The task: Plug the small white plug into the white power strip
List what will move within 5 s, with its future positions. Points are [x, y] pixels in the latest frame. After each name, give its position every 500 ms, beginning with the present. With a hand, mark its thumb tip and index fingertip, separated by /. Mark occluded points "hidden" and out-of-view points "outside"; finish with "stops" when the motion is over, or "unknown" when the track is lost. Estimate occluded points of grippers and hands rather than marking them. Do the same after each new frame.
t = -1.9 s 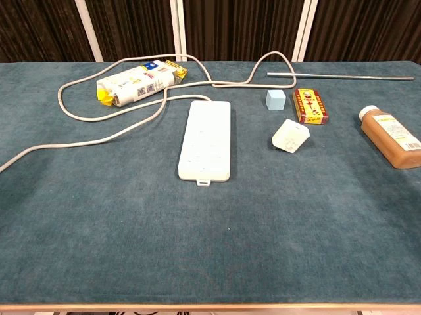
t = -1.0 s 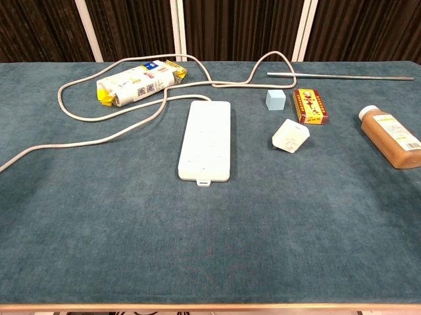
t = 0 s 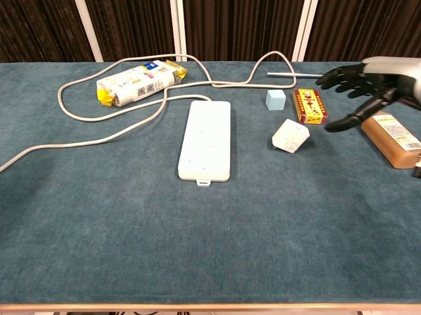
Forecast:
small white plug: [291, 136] [291, 136] [291, 136] [291, 136] [290, 136] [289, 135] [285, 133] [277, 118] [266, 109] [235, 103] [219, 108]
black five-fingered robot hand: [326, 128]/[316, 83] [304, 132]/[298, 100] [290, 136]/[287, 116] [289, 143]/[288, 120] [289, 140]/[287, 120] [289, 138]/[287, 119] [283, 136]/[284, 117] [276, 122]/[272, 101] [264, 114]/[259, 93] [232, 107]/[228, 87] [215, 111]/[213, 92]

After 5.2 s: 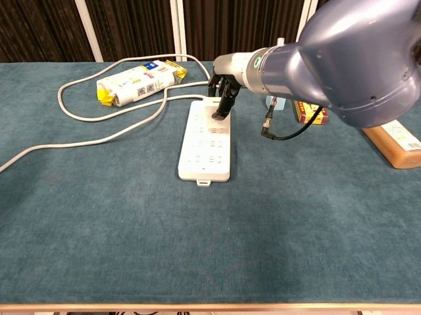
small white plug: [216, 113] [216, 110] [218, 111] [221, 113] [221, 116] [221, 118] [221, 118] [220, 118] [219, 118] [220, 120] [217, 121]
black five-fingered robot hand: [213, 116]/[211, 97] [212, 114]/[210, 94] [215, 115]/[213, 96] [217, 117]/[215, 98] [217, 120]/[215, 101] [217, 122]/[215, 103] [217, 123]/[214, 103] [215, 124]/[213, 103] [215, 125]/[211, 103] [215, 127]/[212, 104] [212, 130]/[208, 106]

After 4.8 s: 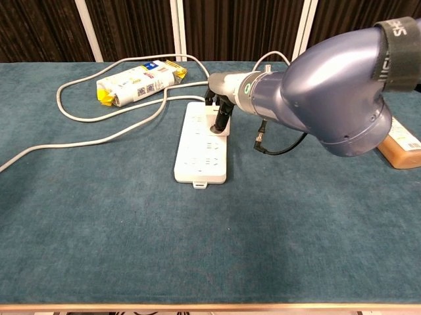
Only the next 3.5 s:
black five-fingered robot hand: [212, 129]/[209, 105] [212, 131]/[208, 106] [212, 133]/[207, 107] [211, 134]/[205, 108] [211, 136]/[201, 110] [222, 135]/[205, 92] [270, 49]/[280, 3] outside

